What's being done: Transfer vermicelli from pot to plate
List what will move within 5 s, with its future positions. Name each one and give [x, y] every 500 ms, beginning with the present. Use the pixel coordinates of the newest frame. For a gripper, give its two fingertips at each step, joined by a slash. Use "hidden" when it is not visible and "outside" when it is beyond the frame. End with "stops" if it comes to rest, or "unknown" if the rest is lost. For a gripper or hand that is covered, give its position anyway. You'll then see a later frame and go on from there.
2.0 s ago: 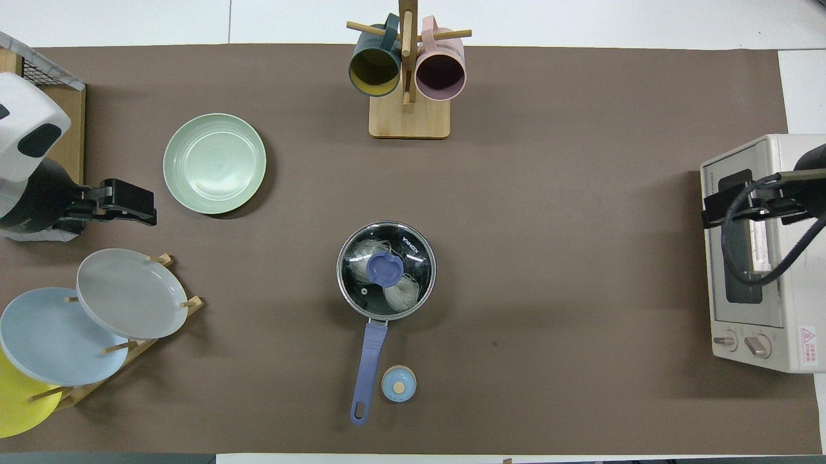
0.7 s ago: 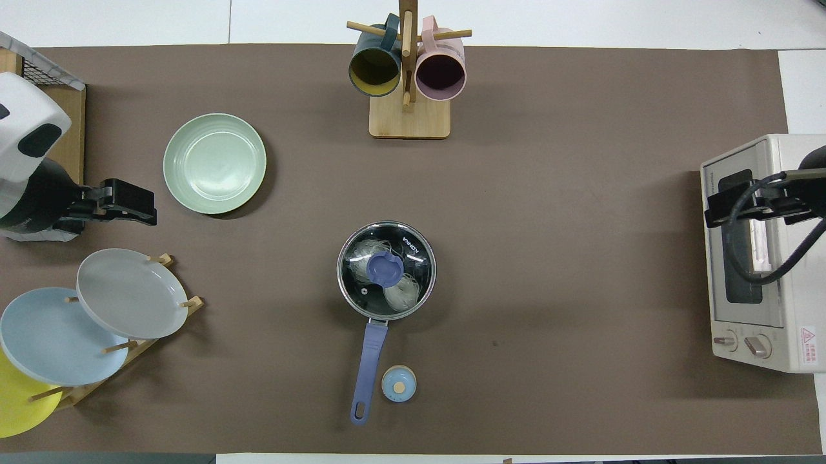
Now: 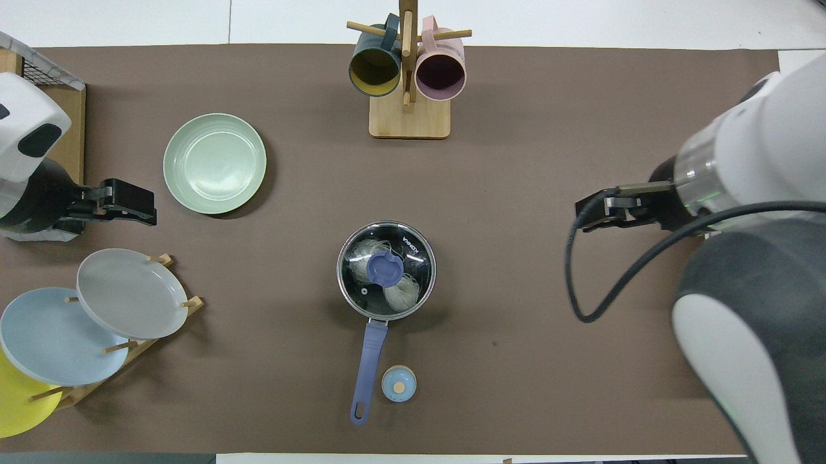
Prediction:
glass lid with blue knob: [386, 269] [386, 269] [386, 269] hidden hidden hidden hidden hidden [398, 249] [488, 208] [586, 183]
robot's left gripper: [147, 215]/[76, 224] [147, 215]/[76, 224] [147, 215]/[76, 224] [147, 215]/[76, 224] [147, 215]/[76, 224] [147, 215]/[76, 224] [147, 215]/[76, 224] [147, 215]/[76, 224] [150, 216]/[79, 224] [161, 221]/[90, 229] [311, 242]/[249, 255]
robot's right gripper: [656, 222]/[583, 224] [492, 237]/[427, 231] [421, 241]/[362, 235] [404, 264]/[351, 262] [414, 267]/[363, 267] [411, 267]/[366, 267] [406, 267]/[370, 267] [404, 265]/[369, 265] [418, 252]/[380, 253] [519, 200]/[479, 206] [626, 167]/[589, 179]

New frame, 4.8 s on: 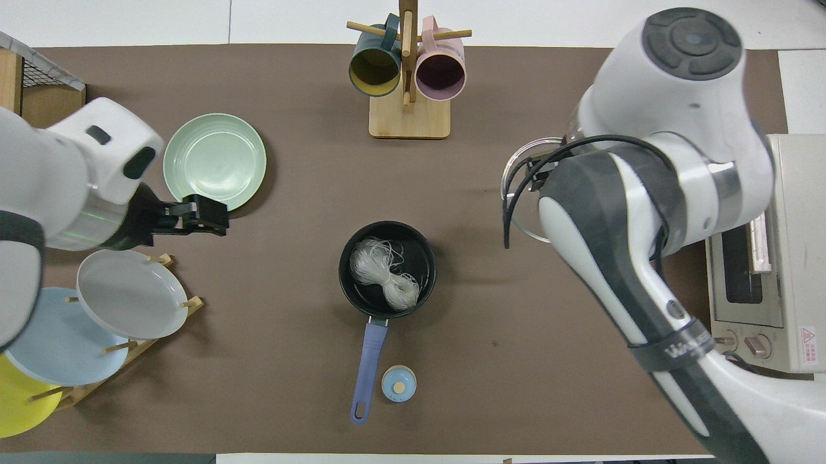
glass lid with blue knob: [552, 189] [617, 179] [614, 196] [610, 209] [605, 212] stops
white vermicelli bundle: [385, 272] [385, 272] [385, 272] [385, 272] [385, 272] [380, 270] [373, 267] [302, 223] [229, 177] [205, 162] [213, 165]
robot's left gripper: [216, 225]/[148, 235] [390, 269]/[335, 280] [411, 271]/[362, 281] [413, 272]/[367, 279] [410, 276]/[370, 280] [397, 274]/[382, 275] [378, 261]/[364, 262] [276, 205]/[261, 209] [199, 165]/[186, 167] [207, 160]/[195, 161] [219, 163]/[207, 164]
robot's right gripper: [581, 178]/[542, 187] [644, 166]/[610, 179] [636, 187]/[605, 199] [633, 197]/[602, 208] [627, 201]/[597, 212] [625, 204]/[593, 215] [646, 191]/[601, 208] [711, 186]/[653, 200] [761, 202]/[691, 213] [771, 214]/[700, 218] [782, 213]/[709, 216]

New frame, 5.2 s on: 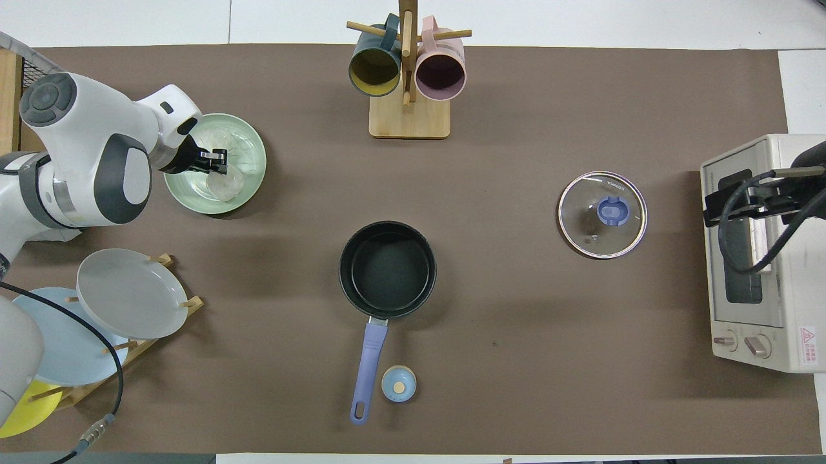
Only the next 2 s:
robot's left gripper: [220, 167]/[209, 167] [217, 156]/[172, 157] [162, 164]/[102, 170] [148, 212]/[81, 219] [152, 218]/[83, 223]

